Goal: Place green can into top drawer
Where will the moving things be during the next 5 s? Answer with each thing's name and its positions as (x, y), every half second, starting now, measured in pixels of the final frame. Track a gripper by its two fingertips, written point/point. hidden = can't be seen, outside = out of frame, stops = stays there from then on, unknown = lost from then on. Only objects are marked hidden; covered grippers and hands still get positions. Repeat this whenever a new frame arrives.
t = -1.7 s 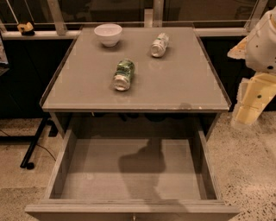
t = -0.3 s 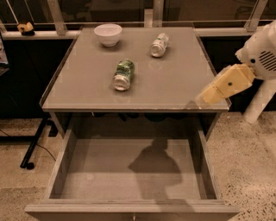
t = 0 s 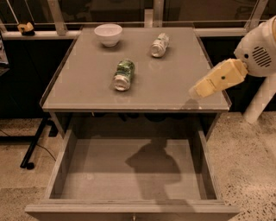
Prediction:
robot gripper with yellow fingers: (191, 94)/(220, 69) (188, 91)/(218, 68) (181, 81)/(220, 65) (175, 70)/(221, 61) (174, 65)/(222, 57) (151, 71)/(198, 61) (127, 75)/(174, 63) (105, 76)/(151, 64) (98, 76)/(144, 65) (102, 70)/(148, 60) (103, 67)/(149, 58)

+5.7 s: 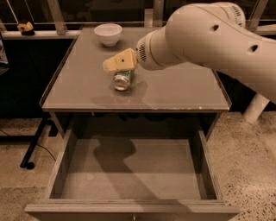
robot gripper with yellow fingers: (104, 66)/(149, 56) (103, 63)/(146, 55) (103, 63)/(145, 54) (99, 63)/(142, 55) (97, 64)/(139, 56) (97, 66)/(138, 58) (97, 69)/(138, 61) (96, 72)/(136, 64) (95, 76)/(135, 67) (102, 77)/(132, 70) (109, 78)/(129, 73)

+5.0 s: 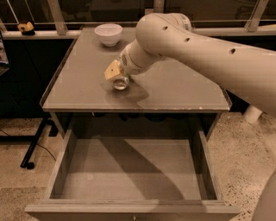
green can: (121, 74) (119, 73) (119, 72) (119, 70) (119, 69) (119, 68) (119, 69) (118, 72) (119, 80) (123, 91) (126, 102)
robot gripper with yellow fingers: (109, 78)/(129, 73) (110, 78)/(128, 73) (112, 78)/(128, 72) (113, 77)/(129, 70) (114, 76)/(129, 69) (116, 77)/(129, 68) (118, 79)/(130, 69) (118, 81)/(130, 71) (118, 89)/(131, 79) (120, 101)/(135, 90) (122, 113)/(139, 103)

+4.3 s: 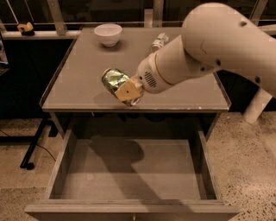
green can: (122, 87) (125, 98) (128, 110) (131, 122) (136, 134) (140, 143) (143, 148) (143, 151) (142, 152) (141, 153) (146, 168)
robot gripper with yellow fingers: (119, 97)/(134, 85) (121, 109)/(137, 99) (123, 122)/(141, 112) (125, 132)/(144, 123) (130, 144)/(148, 136) (133, 153)/(151, 146) (135, 158)/(153, 152) (136, 160)/(154, 155) (135, 161)/(152, 155) (133, 161)/(151, 155) (126, 163)/(158, 155)

